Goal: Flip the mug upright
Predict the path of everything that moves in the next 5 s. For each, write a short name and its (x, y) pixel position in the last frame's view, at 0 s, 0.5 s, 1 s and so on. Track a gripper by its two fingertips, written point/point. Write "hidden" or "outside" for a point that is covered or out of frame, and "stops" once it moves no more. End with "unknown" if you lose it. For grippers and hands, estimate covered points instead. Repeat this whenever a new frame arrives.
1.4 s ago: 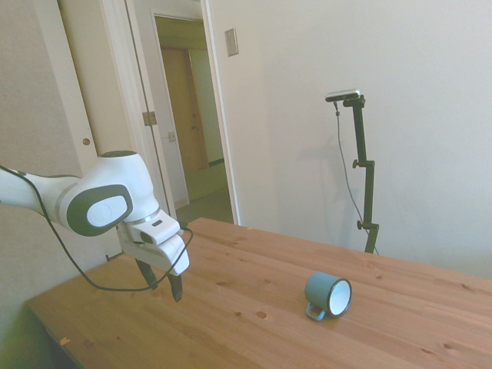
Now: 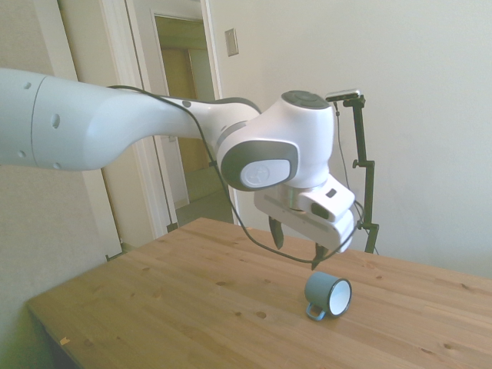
blue enamel mug: (328, 295) (328, 295) (328, 295) (328, 295) (327, 294) (326, 293) (325, 293) (324, 293) (322, 290) (322, 288) (321, 258)
gripper: (320, 267)/(288, 247) (364, 282)/(331, 257) (363, 289)/(333, 263) (347, 295)/(322, 268) (332, 289)/(310, 262) (327, 284)/(306, 258) (323, 288)/(303, 261) (321, 286)/(304, 262) (316, 282)/(308, 271) (310, 273)/(310, 272) (307, 247)/(307, 247)

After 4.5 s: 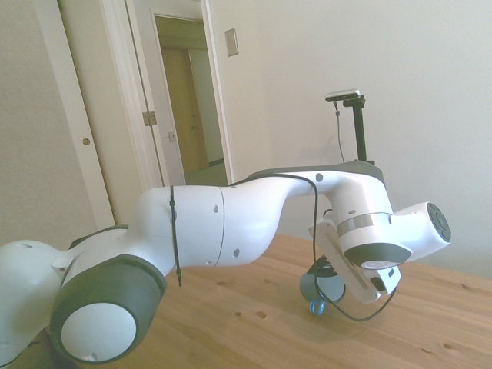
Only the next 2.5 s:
blue enamel mug: (322, 288) (321, 258) (324, 249) (322, 267) (320, 285) (317, 304)
gripper: (310, 273)/(310, 272) (307, 247)/(307, 247) (309, 243)/(309, 243) (291, 284)/(291, 284) (298, 293)/(298, 293) (302, 292)/(300, 291)

